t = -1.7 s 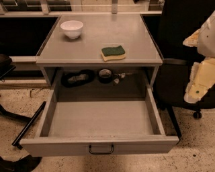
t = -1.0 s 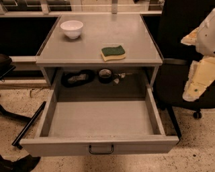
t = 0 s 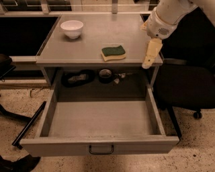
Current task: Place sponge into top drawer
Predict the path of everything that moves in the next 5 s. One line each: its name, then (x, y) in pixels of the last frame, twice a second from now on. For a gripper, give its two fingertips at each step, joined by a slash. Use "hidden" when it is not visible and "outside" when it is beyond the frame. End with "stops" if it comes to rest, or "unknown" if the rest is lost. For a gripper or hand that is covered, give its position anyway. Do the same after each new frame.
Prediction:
green and yellow sponge: (114, 53) (114, 53) (114, 53) (114, 53) (114, 53) (113, 52) (110, 48) (110, 48) (111, 42) (116, 33) (123, 23)
robot gripper: (140, 28)/(145, 67) (138, 24)/(142, 62) (130, 19)/(133, 55) (120, 23)/(123, 55) (114, 29)/(117, 57) (111, 35)/(113, 57) (109, 41)/(110, 51) (108, 40)/(109, 51) (110, 36)/(111, 43) (115, 28)/(116, 34) (125, 17)/(125, 25)

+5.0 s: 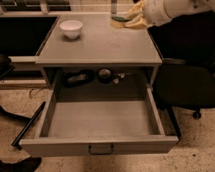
green and yellow sponge: (123, 23) (124, 32) (124, 41) (124, 52) (123, 70) (115, 80) (103, 93) (92, 103) (89, 110) (90, 111) (90, 111)
robot gripper: (125, 17)/(125, 25) (125, 27)/(126, 34) (126, 36)/(126, 44) (126, 48)/(126, 55) (124, 65)/(125, 72) (116, 76)/(117, 83) (104, 89)/(105, 95) (93, 99)/(95, 106) (88, 105)/(91, 112) (89, 107)/(92, 113) (89, 107)/(92, 113)

